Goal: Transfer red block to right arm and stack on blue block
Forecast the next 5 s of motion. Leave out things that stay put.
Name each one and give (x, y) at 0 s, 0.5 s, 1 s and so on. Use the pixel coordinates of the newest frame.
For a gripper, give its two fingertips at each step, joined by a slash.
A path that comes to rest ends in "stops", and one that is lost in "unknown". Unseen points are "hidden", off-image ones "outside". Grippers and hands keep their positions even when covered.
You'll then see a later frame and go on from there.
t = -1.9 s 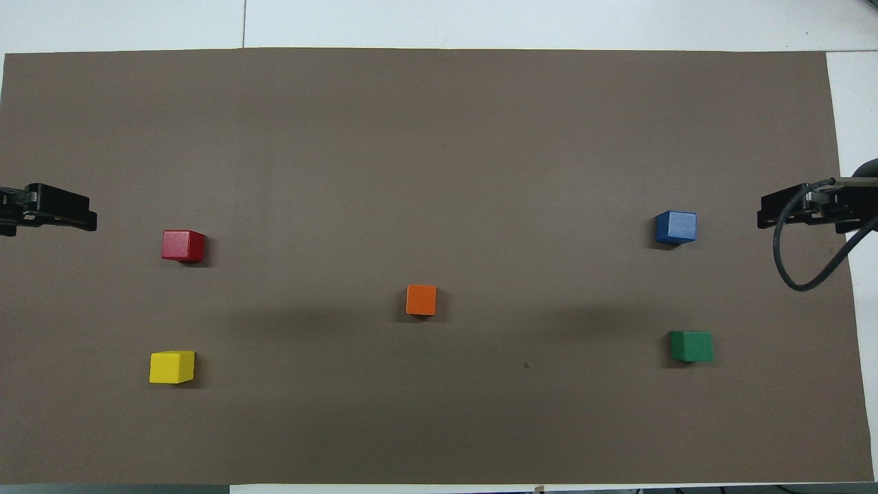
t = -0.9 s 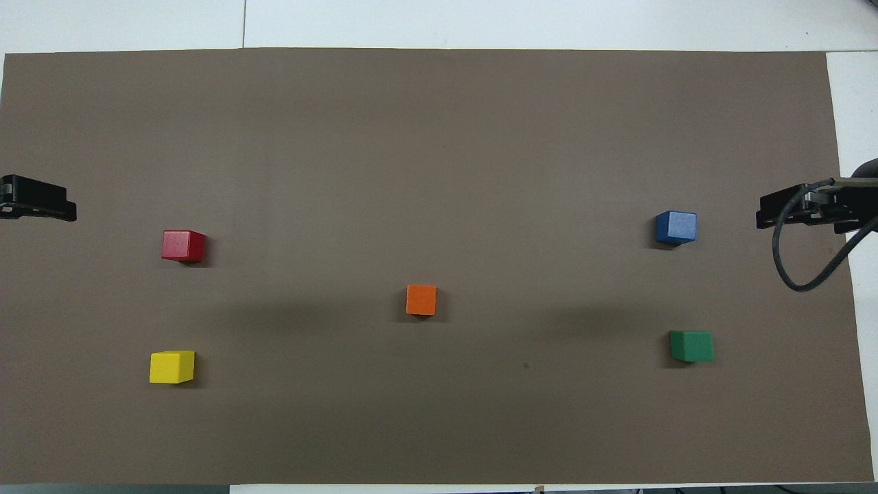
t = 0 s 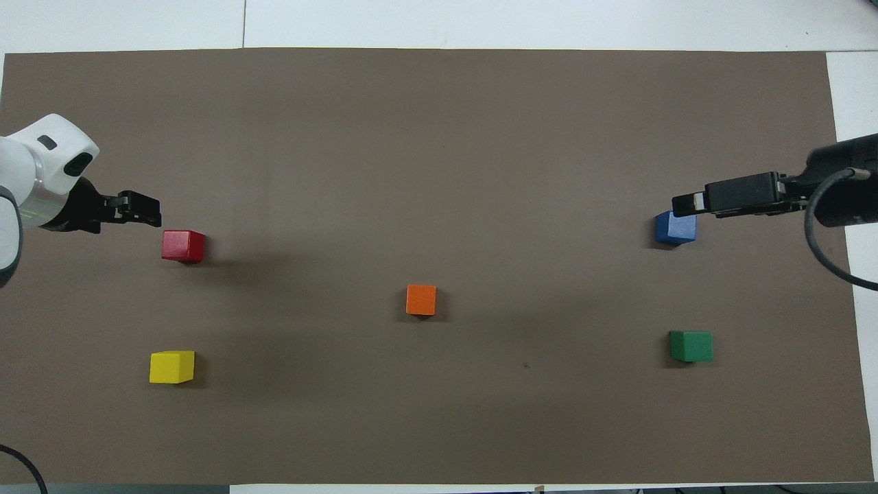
red block: (184, 247) (184, 247) (184, 247) (182, 247) (175, 249) (172, 245) (230, 234) (293, 214) (357, 225) (393, 235) (410, 235)
robot's left gripper: (155, 219)/(98, 225) (182, 232)/(131, 237) (193, 232)/(143, 235) (198, 234)/(150, 236) (195, 244)/(168, 246) (184, 229)/(156, 245) (237, 222)/(220, 260) (293, 189)/(291, 233) (370, 208)/(376, 248) (393, 215)/(401, 255) (414, 213)/(424, 252)
robot's right gripper: (711, 209)/(673, 206) (598, 204)/(603, 193) (520, 233)/(555, 215) (465, 241)/(507, 228) (440, 228)/(477, 218) (435, 227)/(472, 216) (431, 226)/(468, 215) (416, 227)/(452, 219) (388, 226)/(421, 218) (388, 223)/(420, 216) (386, 220)/(414, 213)

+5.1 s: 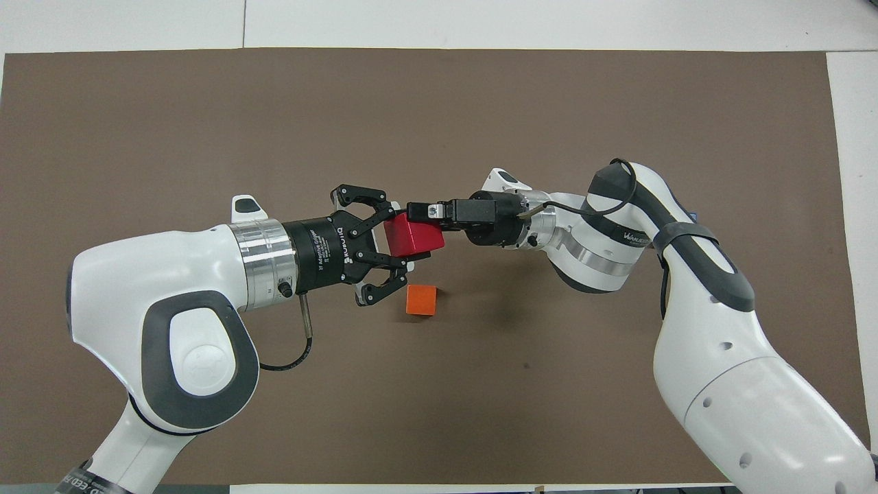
red block: (413, 235) (412, 229) (409, 223) (409, 216) (436, 204) (475, 191) (569, 195) (661, 210) (721, 206) (712, 196) (702, 210)
robot's left gripper: (415, 212)/(424, 250) (413, 206)/(423, 244) (410, 200)/(423, 249) (374, 176)/(396, 242) (285, 146)/(310, 211) (219, 159)/(232, 227) (164, 186)/(147, 246) (126, 215)/(72, 254) (71, 231)/outside (76, 232)/outside (90, 248)/(11, 257)
robot's right gripper: (386, 216)/(409, 211) (386, 209)/(404, 204) (384, 204)/(401, 200) (383, 198)/(398, 192) (405, 188)/(418, 176) (455, 174)/(456, 159) (555, 181)/(542, 167) (666, 203)/(637, 197) (731, 194)/(696, 191) (715, 172)/(682, 171) (711, 194)/(680, 194)

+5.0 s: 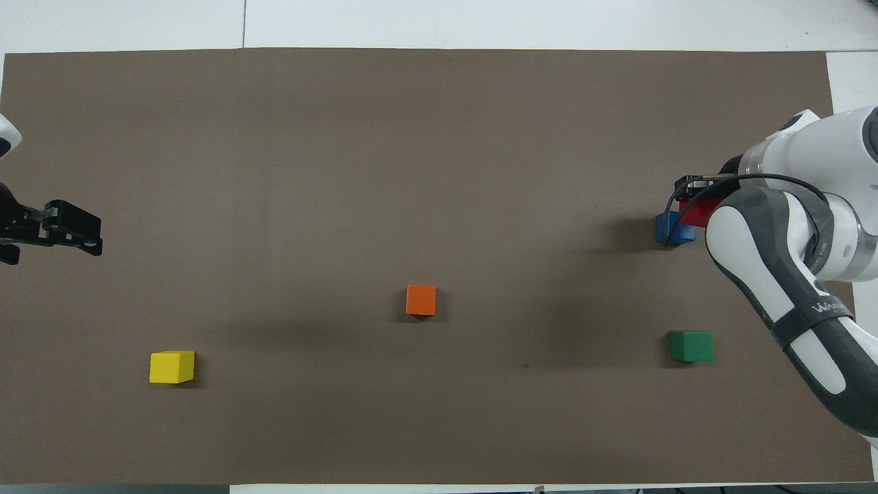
robot's left gripper: (91, 248)/(12, 256) (83, 245)/(3, 255) (90, 226)/(12, 235) (83, 224)/(9, 237) (88, 222)/(14, 235) (83, 221)/(8, 233) (85, 226)/(8, 236) (89, 228)/(10, 236) (83, 232)/(4, 241) stops
robot's right gripper: (711, 194)/(680, 193) (704, 200)/(674, 200) (702, 202)/(672, 202) (704, 204)/(675, 203) (703, 206)/(674, 205) (703, 206)/(673, 205) (710, 209)/(664, 207) (720, 203)/(669, 202) (775, 187)/(712, 186) (836, 217)/(762, 215) (840, 216)/(766, 214)

